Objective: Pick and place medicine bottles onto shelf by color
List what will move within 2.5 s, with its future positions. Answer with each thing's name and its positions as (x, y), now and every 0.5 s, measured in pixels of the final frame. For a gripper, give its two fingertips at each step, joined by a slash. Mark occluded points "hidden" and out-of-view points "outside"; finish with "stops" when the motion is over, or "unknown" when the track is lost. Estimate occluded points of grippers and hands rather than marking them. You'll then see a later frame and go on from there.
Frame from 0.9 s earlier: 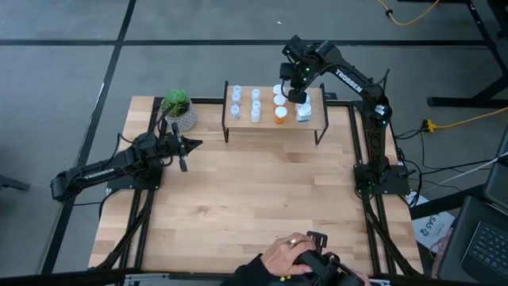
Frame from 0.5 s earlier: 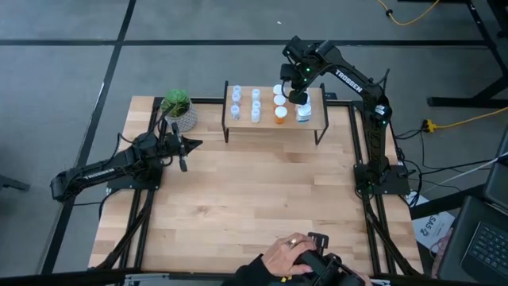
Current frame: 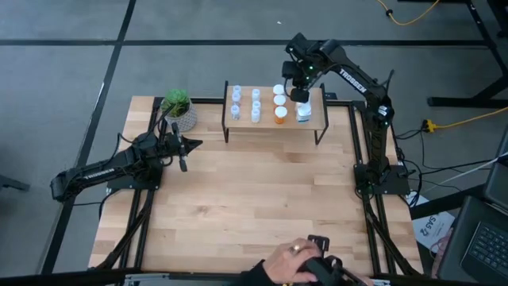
robot's right gripper: (295, 87)/(295, 87) (269, 117)/(269, 117) (284, 148)/(284, 148) (314, 162)/(314, 162) (318, 171)/(318, 170) (317, 172)/(317, 171)

